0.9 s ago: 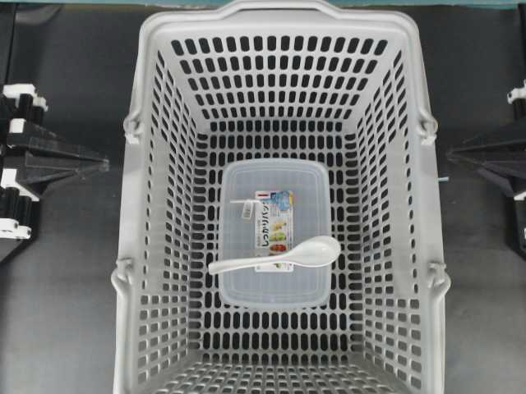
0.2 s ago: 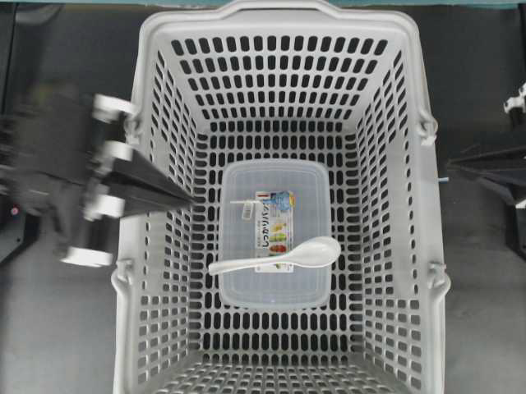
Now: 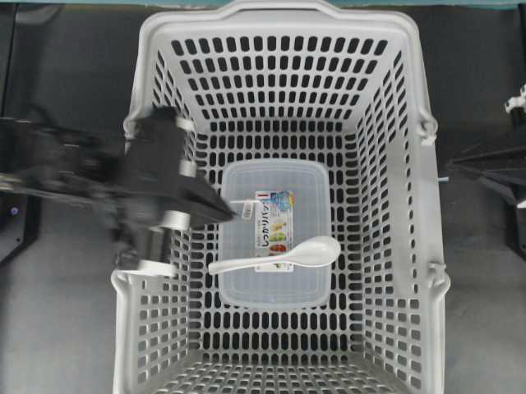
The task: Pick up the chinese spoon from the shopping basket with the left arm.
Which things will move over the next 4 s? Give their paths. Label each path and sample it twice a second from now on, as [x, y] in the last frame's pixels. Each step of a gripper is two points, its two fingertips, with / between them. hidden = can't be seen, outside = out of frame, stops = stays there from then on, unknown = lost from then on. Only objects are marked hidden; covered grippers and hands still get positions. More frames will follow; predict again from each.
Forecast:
white chinese spoon: [281, 255] [281, 255] [281, 255] [280, 254] [295, 239] [305, 228] [306, 227] [302, 235] [299, 245]
robot's left gripper: [235, 213]/[234, 219] [278, 214]/[278, 256] [276, 223]/[277, 277] [273, 243]/[273, 262] [293, 237]/[293, 250] [298, 219]/[297, 235] [298, 220]/[297, 235] [296, 226]/[295, 242] [293, 236]/[291, 252]
robot's right gripper: [477, 160]/[476, 146] [483, 190]/[474, 117] [489, 190]/[479, 117] [487, 191]/[478, 119] [491, 190]/[482, 118] [494, 188]/[485, 116] stops

